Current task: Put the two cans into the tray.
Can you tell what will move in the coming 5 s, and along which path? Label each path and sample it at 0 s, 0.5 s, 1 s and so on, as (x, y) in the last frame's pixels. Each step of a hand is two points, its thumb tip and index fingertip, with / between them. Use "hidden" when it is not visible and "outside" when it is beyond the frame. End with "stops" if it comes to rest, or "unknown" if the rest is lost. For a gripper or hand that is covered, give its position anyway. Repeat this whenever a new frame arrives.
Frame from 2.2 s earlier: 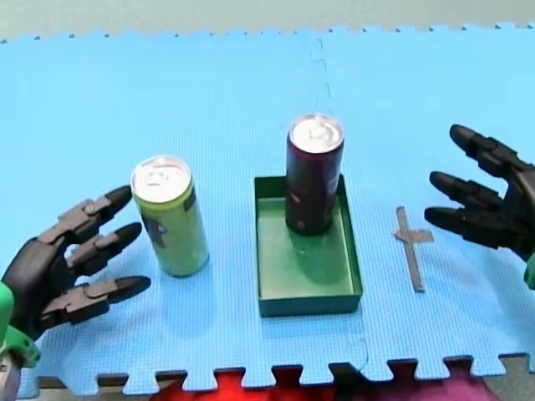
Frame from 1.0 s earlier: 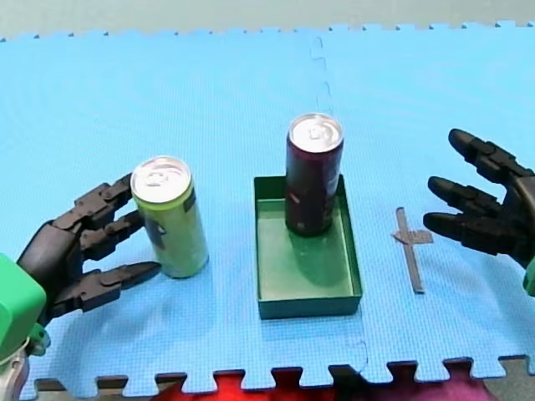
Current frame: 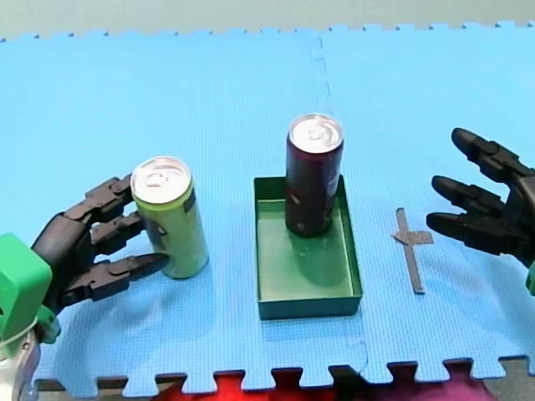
left robot hand: (169, 259)/(152, 169) (171, 254)/(155, 166) (176, 249)/(160, 162) (180, 244)/(164, 157) (184, 241)/(169, 152) (182, 253)/(166, 162) (176, 272)/(158, 179) (172, 281)/(149, 184) (176, 274)/(146, 175) (184, 267)/(146, 168) (189, 268)/(152, 167)
right robot hand: (427, 220)/(453, 132) (427, 219)/(453, 131) (428, 218)/(454, 131) (429, 217)/(454, 131) (429, 216)/(456, 130) (431, 214)/(458, 128) (435, 212)/(463, 125) (438, 211)/(467, 124) (441, 212)/(468, 124) stops

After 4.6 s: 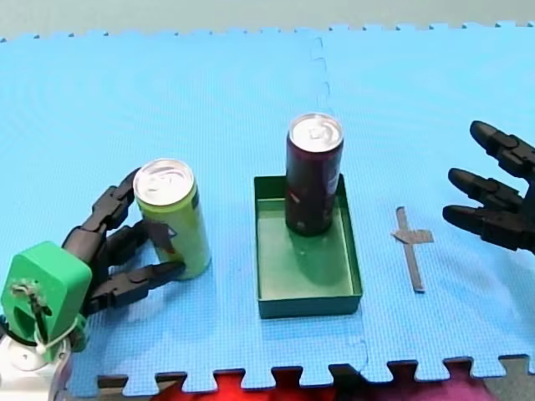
green drink can: (173, 219) (173, 219) (173, 219) (173, 219) (173, 219) (174, 219) (177, 219) (180, 218) (184, 211) (180, 208) (189, 205)
left robot hand: (185, 267)/(145, 167) (190, 268)/(152, 167) (195, 269)/(159, 167) (198, 267)/(163, 164) (200, 263)/(167, 159) (203, 259)/(172, 154) (206, 259)/(178, 153) (212, 256)/(195, 158) (207, 249)/(194, 162) (202, 245)/(190, 161) (207, 245)/(194, 162)
right robot hand: (444, 212)/(471, 124) (445, 212)/(473, 124) (445, 211)/(474, 124) (446, 212)/(473, 125) (446, 212)/(474, 124) (447, 211)/(476, 123) (448, 211)/(477, 122) (450, 210)/(479, 122) (451, 209)/(480, 121) (451, 206)/(480, 119) (444, 208)/(474, 120)

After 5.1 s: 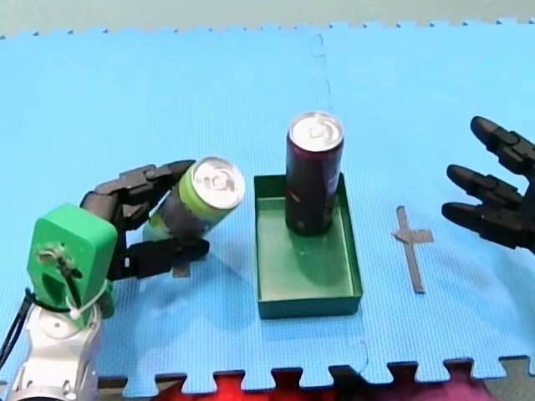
green drink can: (193, 205) (196, 194) (193, 174) (195, 168) (205, 166) (250, 179) (278, 185) (288, 185) (295, 188) (293, 190) (289, 189)
left robot hand: (209, 246)/(196, 163) (215, 239)/(196, 154) (215, 219)/(183, 132) (226, 214)/(180, 127) (239, 212)/(188, 125) (282, 226)/(234, 139) (306, 234)/(262, 144) (316, 236)/(273, 145) (322, 238)/(281, 148) (317, 239)/(281, 149) (313, 236)/(278, 146)
right robot hand: (442, 209)/(471, 120) (440, 213)/(468, 125) (443, 218)/(470, 131) (442, 219)/(469, 132) (442, 216)/(469, 131) (438, 217)/(465, 132) (436, 218)/(463, 132) (436, 218)/(462, 132) (437, 217)/(464, 131) (438, 214)/(466, 128) (442, 211)/(471, 124)

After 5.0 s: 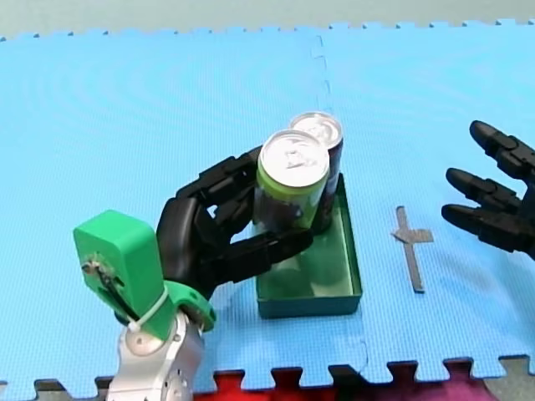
green drink can: (289, 189) (294, 193) (305, 201) (323, 213) (326, 216) (320, 223) (309, 225) (309, 226) (315, 230) (321, 240) (322, 239)
left robot hand: (313, 236)/(278, 146) (315, 241)/(284, 149) (325, 249)/(295, 156) (341, 262)/(314, 167) (343, 266)/(318, 169) (338, 271)/(315, 178) (328, 269)/(307, 178) (327, 271)/(308, 180) (332, 275)/(314, 182) (338, 287)/(322, 194) (338, 285)/(322, 193)

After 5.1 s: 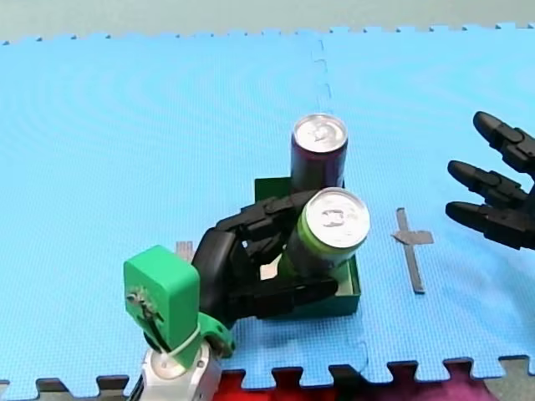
green drink can: (322, 239) (323, 240) (321, 240) (317, 239) (316, 238) (313, 238) (308, 238) (308, 238) (306, 236) (304, 237) (303, 247)
left robot hand: (338, 285)/(323, 193) (338, 286)/(323, 195) (336, 284)/(324, 194) (331, 282)/(321, 194) (330, 280)/(319, 193) (326, 280)/(315, 192) (322, 281)/(311, 191) (322, 281)/(310, 192) (321, 278)/(305, 189) (319, 280)/(303, 191) (309, 289)/(309, 203)

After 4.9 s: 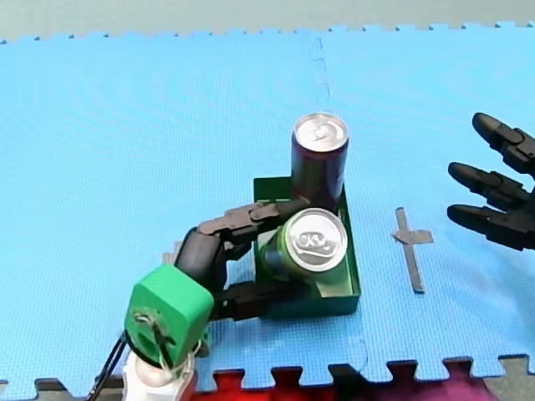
green drink can: (303, 246) (303, 247) (305, 246) (303, 244) (288, 236) (283, 233) (280, 230) (281, 229) (284, 226) stops
left robot hand: (309, 289)/(309, 203) (308, 289)/(310, 203) (310, 288)/(311, 201) (308, 286)/(309, 199) (301, 277)/(286, 191) (299, 272)/(278, 187) (298, 268)/(273, 184) (295, 266)/(272, 181) (293, 257)/(272, 176) (290, 249)/(273, 170) (285, 256)/(268, 174)

